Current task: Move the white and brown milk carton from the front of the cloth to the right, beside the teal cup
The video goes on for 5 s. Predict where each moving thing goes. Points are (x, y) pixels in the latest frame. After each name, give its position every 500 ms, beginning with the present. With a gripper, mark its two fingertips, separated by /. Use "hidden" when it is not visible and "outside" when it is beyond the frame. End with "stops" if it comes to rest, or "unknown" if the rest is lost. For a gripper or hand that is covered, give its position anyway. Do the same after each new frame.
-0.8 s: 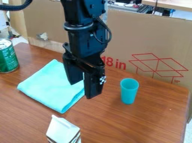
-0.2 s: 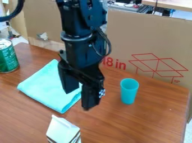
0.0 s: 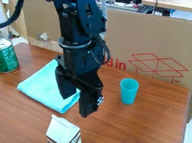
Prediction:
white and brown milk carton: (64, 140) (64, 140) (64, 140) (64, 140) (62, 140) (86, 124) (113, 112) (139, 109) (150, 109) (151, 112) (151, 112)
black robot gripper: (65, 98)/(84, 116) (52, 110)/(71, 130) (46, 118)/(65, 139) (48, 124)/(67, 142) (47, 133)/(66, 142) (70, 114)/(91, 129) (97, 101)/(119, 118) (125, 98)/(148, 112) (137, 98)/(160, 111) (132, 101)/(159, 113) (103, 99)/(129, 109)

